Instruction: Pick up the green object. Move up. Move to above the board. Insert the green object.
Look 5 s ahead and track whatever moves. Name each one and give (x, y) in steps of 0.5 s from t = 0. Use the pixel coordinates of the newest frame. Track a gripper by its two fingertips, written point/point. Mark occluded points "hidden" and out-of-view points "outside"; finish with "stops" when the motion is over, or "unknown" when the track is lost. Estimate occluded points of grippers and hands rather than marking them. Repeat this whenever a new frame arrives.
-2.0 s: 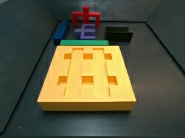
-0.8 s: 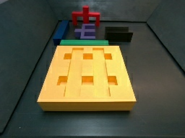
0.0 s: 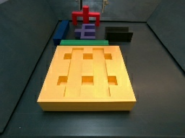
robot gripper: (81, 10)/(103, 13) (82, 19)/(100, 24) (84, 23)/(97, 31) (85, 27)/(92, 37) (85, 30)/(85, 41) (82, 32)/(81, 44) (78, 34)/(77, 45) (75, 36)/(73, 47) (74, 40)/(73, 49) (74, 43)/(73, 48) (74, 43)/(73, 47)

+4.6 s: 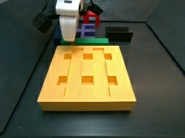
green rectangular bar: (85, 44) (85, 43) (85, 43) (86, 35) (84, 10) hidden hidden hidden hidden hidden hidden
robot gripper: (74, 43)/(73, 47) (74, 43)/(73, 47) (74, 42)/(73, 46) (74, 34)/(74, 38) (70, 9)/(69, 13) outside outside outside outside outside outside

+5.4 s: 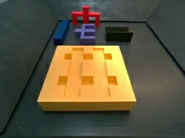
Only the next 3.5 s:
green rectangular bar: hidden hidden (77, 30) (75, 48) (74, 62) (73, 69) (73, 73) (74, 73)
robot gripper: outside outside (66, 36)/(87, 36) (64, 55)/(84, 55) (64, 68)/(82, 69) (63, 75)/(81, 75) (64, 79)/(81, 80) (64, 79)/(81, 80)

